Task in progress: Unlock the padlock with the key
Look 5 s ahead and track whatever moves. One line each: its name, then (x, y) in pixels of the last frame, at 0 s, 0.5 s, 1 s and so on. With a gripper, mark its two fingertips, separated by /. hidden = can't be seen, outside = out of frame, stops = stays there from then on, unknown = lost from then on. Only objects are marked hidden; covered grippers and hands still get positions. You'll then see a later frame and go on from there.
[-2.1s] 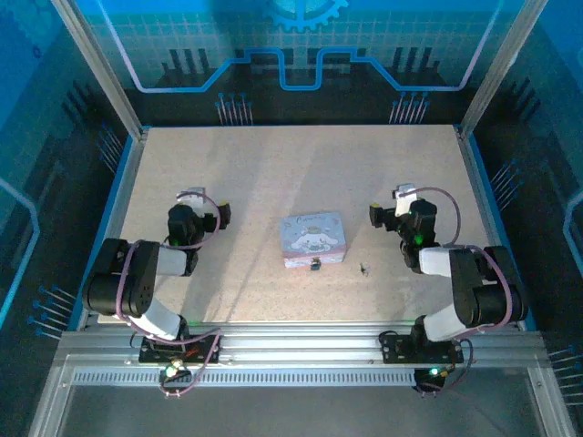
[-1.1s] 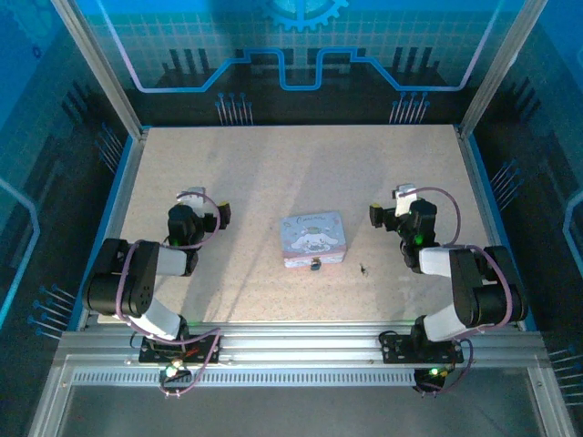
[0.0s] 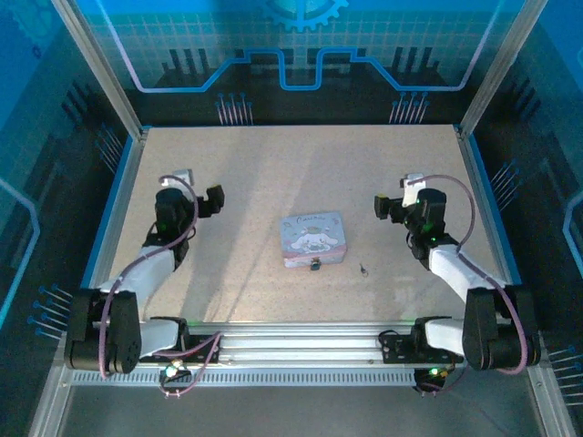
blue and pink tin box: (312, 239) (312, 239) (312, 239) (312, 239) (309, 237) (303, 232) stops
small blue padlock: (315, 264) (315, 264) (315, 264) (315, 264) (305, 261) (295, 255) stops
robot's left gripper: (184, 190)/(215, 187) (207, 209)/(231, 197) (254, 237)/(275, 224) (279, 239)/(298, 228) (281, 225)/(301, 215) (276, 216)/(298, 205) (261, 211)/(285, 200) (249, 223)/(273, 213) stops
robot's right gripper: (381, 196)/(413, 192) (369, 208)/(396, 211) (339, 231)/(362, 234) (327, 241)/(349, 244) (319, 247)/(338, 249) (311, 245)/(332, 246) (336, 252)/(356, 252) (358, 269)/(372, 270) (360, 274)/(370, 275) (363, 274)/(370, 274) (364, 270)/(364, 270)

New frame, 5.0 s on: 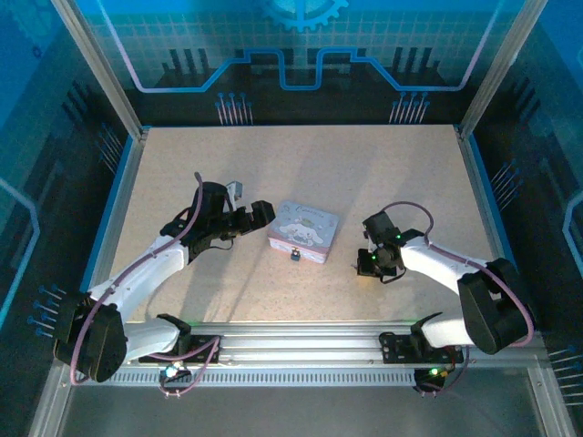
small metal key: (358, 268) (352, 261) (341, 248) (324, 232) (307, 229) (302, 229) (302, 229) (302, 229) (298, 221) (296, 200) (301, 202)
robot's left gripper: (249, 223)/(273, 213) (256, 228)/(277, 213) (280, 228)/(292, 204) (299, 237)/(302, 208) (311, 236)/(309, 211) (307, 228)/(306, 217) (305, 227)/(304, 222) (303, 225)/(303, 223) (300, 216)/(300, 216) (298, 189)/(298, 189) (303, 190)/(303, 190)
robot's right gripper: (364, 270)/(364, 270) (353, 262)/(353, 262) (344, 246)/(344, 246) (328, 230)/(328, 230) (309, 227)/(310, 227) (306, 229)/(306, 229) (306, 229)/(307, 229) (307, 229)/(308, 229) (312, 224)/(317, 224) (320, 208)/(323, 209) (305, 204)/(308, 204)

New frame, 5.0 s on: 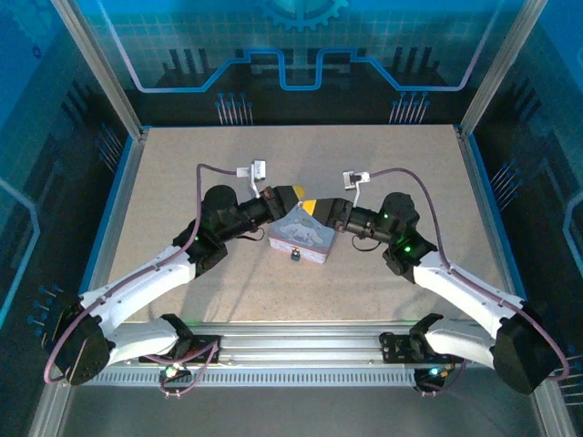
small metal key: (301, 202) (301, 202) (301, 203) (305, 209) (309, 225) (307, 229) (308, 232) stops
robot's left gripper: (303, 190)/(303, 190) (303, 191)/(304, 191) (303, 190)/(303, 190) (288, 194)/(296, 192) (272, 222)/(291, 221) (274, 241)/(294, 242) (281, 249)/(300, 252) (282, 255)/(300, 258) (284, 255)/(302, 257) (287, 256)/(302, 258) (293, 258)/(305, 259)
robot's right gripper: (305, 204)/(308, 204) (300, 206)/(301, 206) (302, 205)/(302, 205) (309, 213)/(309, 213) (312, 228)/(312, 228) (309, 234)/(309, 234) (313, 237)/(313, 237) (312, 239)/(313, 239) stops

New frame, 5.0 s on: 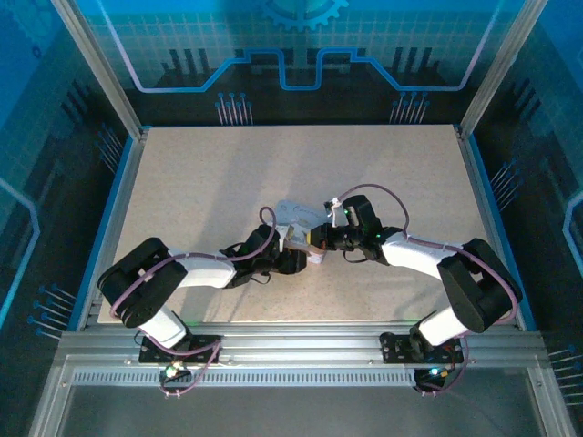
small metal key: (306, 236) (306, 236) (305, 236) (307, 237) (319, 253) (317, 267) (316, 264) (313, 262) (312, 259) stops
robot's right gripper: (308, 239)/(309, 239) (308, 239)/(308, 239) (308, 238)/(308, 238) (309, 240)/(309, 240) (324, 253)/(324, 253) (320, 271)/(321, 271) (319, 268)/(319, 267) (316, 265)/(316, 264) (315, 259)/(316, 259) stops

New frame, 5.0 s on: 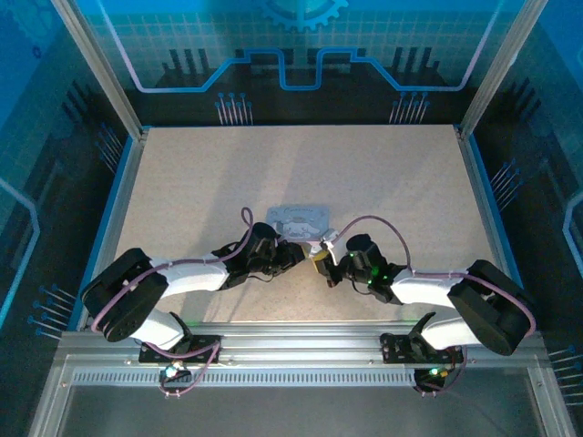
small metal key: (311, 258) (313, 260) (312, 261) (310, 263) (309, 262) (309, 261) (310, 260) (309, 258) (309, 257) (306, 255) (300, 249)
robot's right gripper: (315, 259)/(315, 259) (316, 263)/(317, 263) (316, 263)/(316, 262) (313, 265)/(314, 265) (313, 263)/(313, 263) (315, 265)/(315, 265) (314, 263)/(314, 263) (312, 261)/(313, 260) (313, 258)/(313, 258) (309, 257)/(310, 257) (303, 249)/(303, 249)

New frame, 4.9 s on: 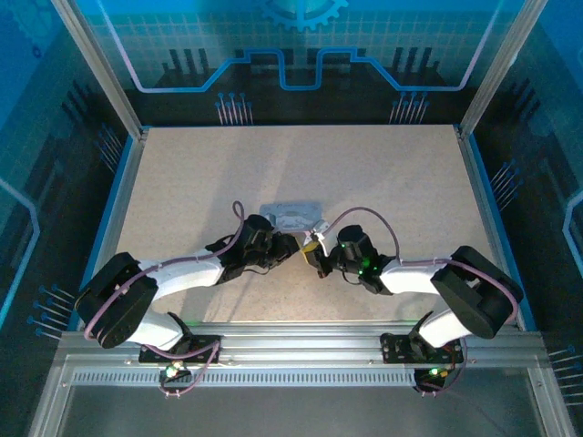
small metal key: (300, 249) (301, 249) (301, 254) (300, 259) (298, 264) stops
robot's left gripper: (295, 251)/(299, 248) (295, 251)/(299, 248) (299, 255)/(305, 250) (292, 259)/(304, 249) (279, 261)/(290, 248) (279, 264)/(287, 252) (287, 266)/(293, 257) (289, 264)/(293, 257) stops
robot's right gripper: (303, 250)/(304, 250) (304, 252)/(304, 251) (308, 257)/(308, 257) (303, 261)/(304, 260) (300, 265)/(300, 265) (297, 267)/(298, 267) (296, 268)/(297, 269) (296, 266)/(296, 266) (295, 264)/(298, 266) (295, 261)/(301, 265) (295, 252)/(311, 254)

